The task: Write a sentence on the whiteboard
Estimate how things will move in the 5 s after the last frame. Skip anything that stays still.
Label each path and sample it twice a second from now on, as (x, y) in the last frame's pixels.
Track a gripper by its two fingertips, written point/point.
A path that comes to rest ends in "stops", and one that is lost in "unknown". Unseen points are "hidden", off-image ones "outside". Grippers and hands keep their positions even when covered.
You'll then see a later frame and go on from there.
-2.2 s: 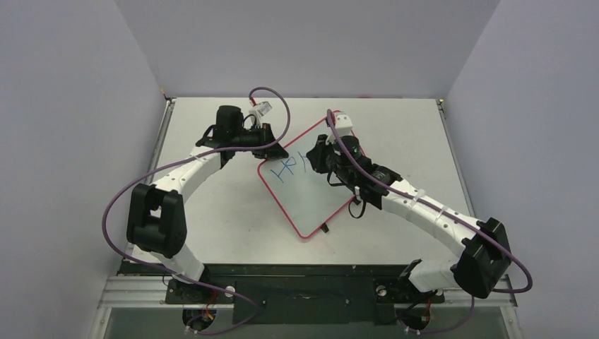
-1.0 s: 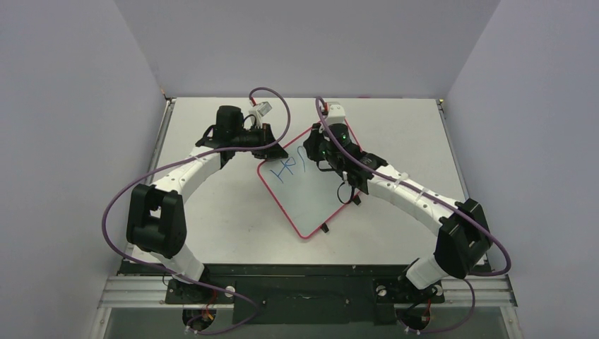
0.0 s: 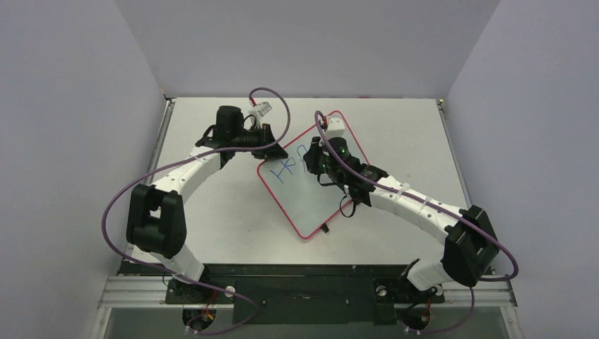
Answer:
blue marker: (308, 158) (309, 151) (314, 148) (319, 146) (319, 145) (321, 144) (318, 143) (316, 145) (322, 151) (332, 148) (336, 145)
robot's right gripper: (305, 157)/(308, 156) (308, 148)/(311, 148) (324, 140)/(327, 141) (318, 145)/(321, 145) (317, 144)/(320, 144) (322, 142)/(325, 142) (319, 137)/(322, 137) (313, 141)/(316, 141) (321, 152)/(324, 152) (330, 143)/(334, 144) (338, 135)/(341, 136)

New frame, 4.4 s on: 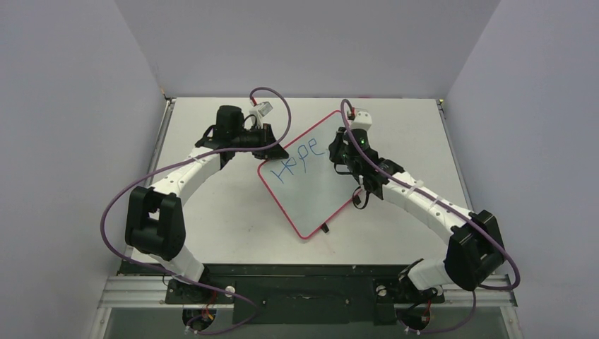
blue marker: (331, 149) (335, 146) (333, 153) (321, 173) (305, 188) (294, 195) (290, 200) (290, 203) (291, 205) (294, 205) (296, 201)
robot's right gripper: (331, 146)/(334, 147) (337, 134)/(340, 135) (333, 150)/(337, 150) (320, 174)/(323, 173) (304, 183)/(307, 181) (290, 195)/(293, 193) (286, 198)/(289, 196) (287, 197)/(290, 195) (288, 198)/(291, 196) (291, 205)/(294, 203) (295, 202)/(298, 200)

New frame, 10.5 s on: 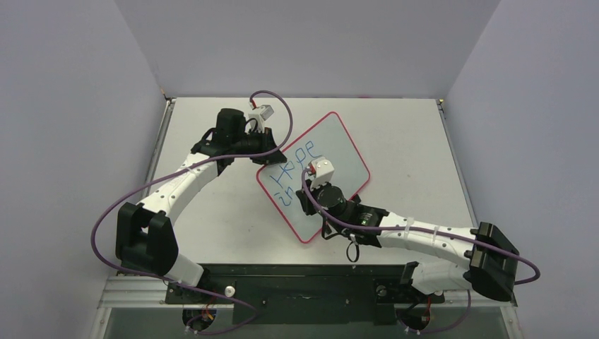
blue marker: (299, 195) (307, 191) (317, 186) (323, 184) (323, 187) (322, 187) (315, 186) (309, 184) (309, 181) (308, 180) (310, 185)
robot's right gripper: (298, 191)/(301, 190) (305, 193)/(308, 191) (318, 180)/(322, 179) (323, 181)/(327, 180) (322, 184)/(325, 183) (321, 184)/(324, 183) (317, 183)/(319, 182) (308, 182)/(311, 181) (309, 177)/(312, 176) (305, 179)/(308, 178) (309, 183)/(312, 182)

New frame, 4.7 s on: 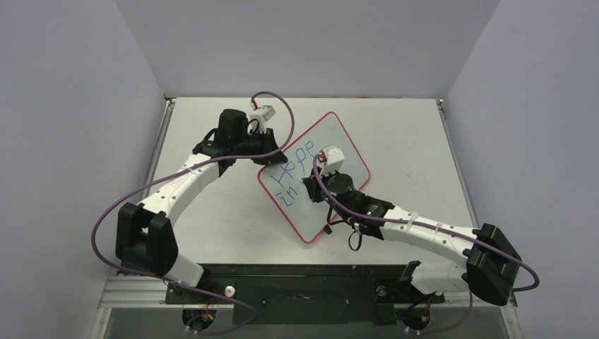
blue marker: (306, 182) (313, 188) (314, 182) (314, 176) (312, 177) (314, 180) (318, 181) (318, 178) (319, 174) stops
robot's right gripper: (304, 180)/(307, 179) (312, 185)/(315, 184) (311, 176)/(314, 175) (314, 170)/(317, 169) (311, 175)/(314, 174) (314, 178)/(317, 178) (317, 180)/(320, 180) (314, 174)/(317, 173) stops

